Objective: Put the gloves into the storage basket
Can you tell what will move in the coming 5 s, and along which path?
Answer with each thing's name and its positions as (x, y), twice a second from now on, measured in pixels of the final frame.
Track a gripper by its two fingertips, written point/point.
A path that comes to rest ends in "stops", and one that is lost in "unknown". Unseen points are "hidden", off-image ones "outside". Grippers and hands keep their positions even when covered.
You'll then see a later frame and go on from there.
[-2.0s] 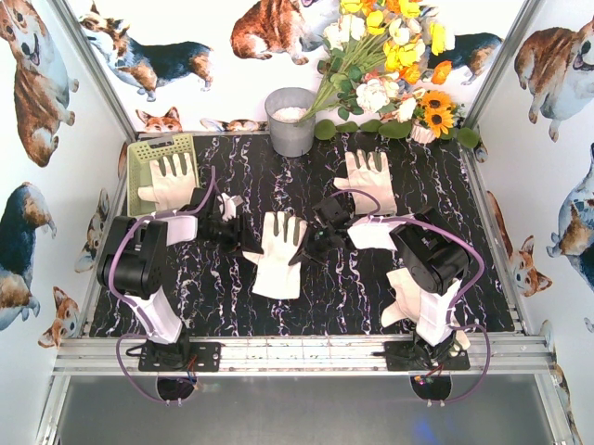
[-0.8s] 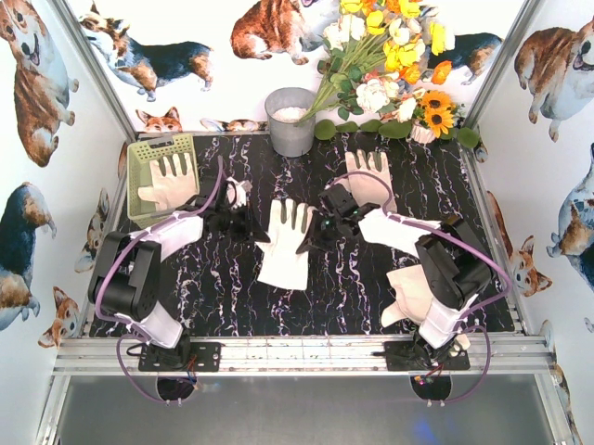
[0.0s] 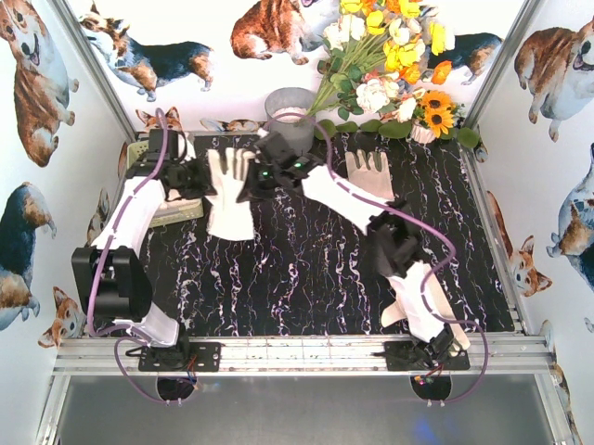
cream glove with green finger sides: (230, 194) (200, 184) (208, 191) (251, 225) (271, 230) (278, 238) (279, 234) (279, 225) (271, 199) (265, 185) (263, 181)
robot's left gripper: (215, 193)/(215, 193) (178, 185)/(179, 185) (193, 194)/(193, 194) (238, 220)/(238, 220) (259, 220)/(259, 220) (248, 240)/(263, 229) (250, 265)/(265, 250) (254, 250)/(268, 232) (260, 217)/(264, 195) (264, 194)/(258, 171) (262, 177)/(260, 165)
robot's right gripper: (238, 201)/(239, 201) (212, 192)/(212, 192) (219, 203)/(220, 203) (264, 235)/(264, 235) (282, 237)/(282, 237) (290, 242)/(290, 242) (292, 245)/(293, 245) (286, 225)/(286, 225) (279, 198)/(279, 199) (273, 183)/(273, 183) (275, 183)/(275, 183)

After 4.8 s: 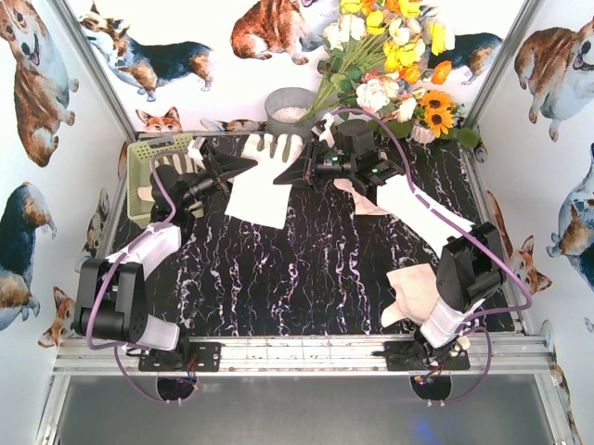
cream glove with green finger sides: (263, 182) (263, 181) (259, 182) (213, 175) (172, 168) (169, 172) (171, 174) (173, 168) (174, 171) (174, 176) (175, 181)
robot's left gripper: (263, 179)/(258, 163) (263, 183)/(263, 177) (261, 176)/(261, 176) (201, 156)/(201, 155) (168, 158)/(168, 157) (166, 163)/(166, 163) (175, 168)/(175, 168) (175, 158)/(175, 158) (174, 168)/(175, 168) (174, 180)/(175, 180) (175, 193)/(175, 193)
robot's right gripper: (274, 184)/(274, 184) (274, 182)/(274, 182) (273, 185)/(286, 195) (296, 180)/(316, 191) (305, 188)/(326, 199) (308, 188)/(330, 199) (305, 186)/(327, 198) (305, 186)/(327, 198) stops

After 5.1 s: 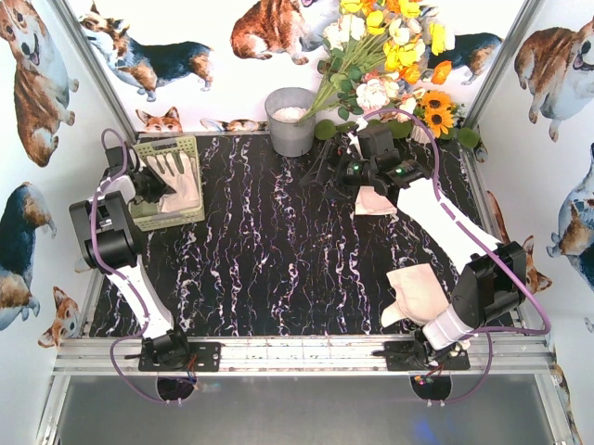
robot's left gripper: (174, 193)/(175, 191) (165, 193)/(174, 185) (161, 190)/(162, 189) (168, 193)/(168, 193) (155, 194)/(167, 186) (127, 181)/(151, 168) (112, 168)/(144, 155) (208, 198)/(238, 192) (218, 199)/(248, 193) (215, 205)/(245, 198) (215, 205)/(245, 198)
robot's right gripper: (302, 182)/(323, 194) (302, 182)/(323, 193) (303, 182)/(324, 194) (303, 183)/(324, 195) (308, 180)/(331, 190) (326, 183)/(352, 191) (375, 190)/(403, 204) (369, 210)/(395, 216) (375, 244)/(398, 252) (387, 260)/(408, 271) (390, 267)/(402, 274)

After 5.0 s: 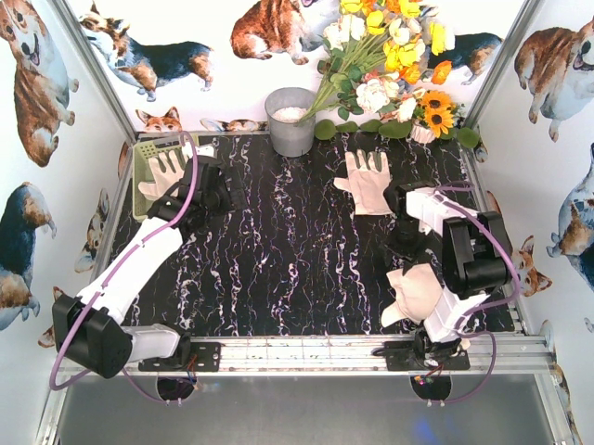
cream glove with grey band: (424, 305) (418, 299) (387, 271) (335, 226) (326, 205) (294, 171) (312, 214) (325, 226) (334, 231) (335, 230) (323, 232)
robot's left gripper: (215, 205)/(245, 198) (219, 208)/(248, 201) (232, 202)/(261, 198) (227, 194)/(257, 189) (226, 197)/(256, 193) (220, 191)/(250, 185) (244, 195)/(271, 192) (293, 215)/(311, 217) (317, 210)/(333, 222) (326, 215)/(333, 223) (315, 219)/(315, 219)
robot's right gripper: (390, 266)/(403, 274) (392, 280)/(392, 280) (359, 217)/(359, 217) (329, 202)/(329, 202) (331, 187)/(331, 187) (310, 173)/(310, 173) (354, 232)/(354, 232) (365, 239)/(365, 239) (370, 236)/(370, 236) (370, 234)/(370, 234) (356, 222)/(360, 225)

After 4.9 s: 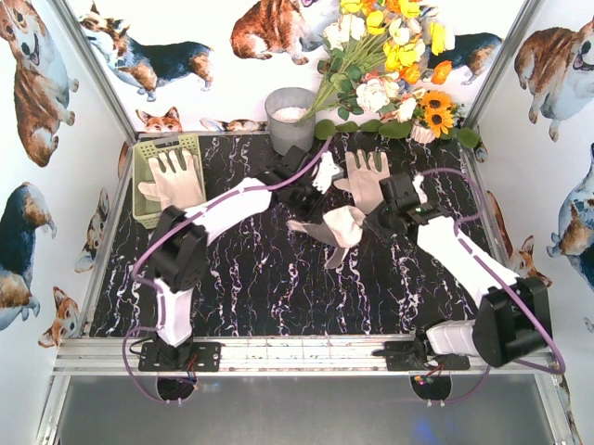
cream glove with grey band: (333, 231) (286, 236) (279, 242) (280, 242) (281, 241) (281, 241) (297, 240) (303, 245) stops
robot's left gripper: (322, 222)/(322, 222) (280, 227)/(280, 227) (272, 239)/(272, 239) (290, 204)/(298, 216) (258, 204)/(274, 205) (267, 241)/(275, 238) (276, 231)/(281, 229) (304, 232)/(309, 232) (293, 203)/(306, 205) (256, 185)/(273, 184) (239, 192)/(258, 190)
robot's right gripper: (363, 227)/(363, 227) (353, 217)/(367, 227) (337, 210)/(351, 218) (349, 218)/(365, 226) (322, 211)/(330, 213) (300, 228)/(304, 228) (316, 254)/(321, 255) (305, 274)/(310, 275) (327, 231)/(337, 233) (368, 205)/(386, 208) (379, 185)/(397, 187)

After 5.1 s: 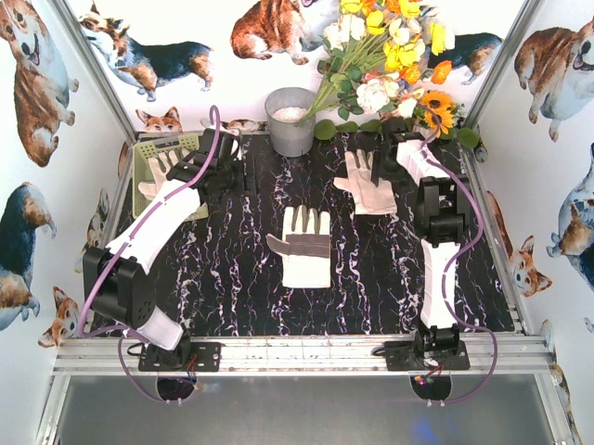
cream glove with green finger sides: (368, 184) (368, 184) (372, 212) (368, 211) (350, 174) (342, 164) (337, 164) (337, 169) (317, 218) (305, 244) (304, 247)
robot's left gripper: (238, 192)/(257, 190) (236, 194)/(255, 192) (246, 195)/(264, 193) (278, 183)/(291, 178) (296, 167)/(302, 162) (303, 171)/(302, 167) (301, 174)/(303, 169) (302, 168)/(302, 167) (288, 203)/(288, 203) (274, 241)/(274, 241) (277, 241)/(277, 241)
robot's right gripper: (379, 184)/(396, 186) (381, 182)/(383, 182) (389, 219)/(389, 219) (385, 202)/(385, 202) (366, 164)/(366, 164) (359, 160)/(359, 160) (357, 159)/(357, 159) (353, 161)/(353, 161) (336, 216)/(336, 216) (320, 241)/(320, 241) (323, 243)/(323, 243)

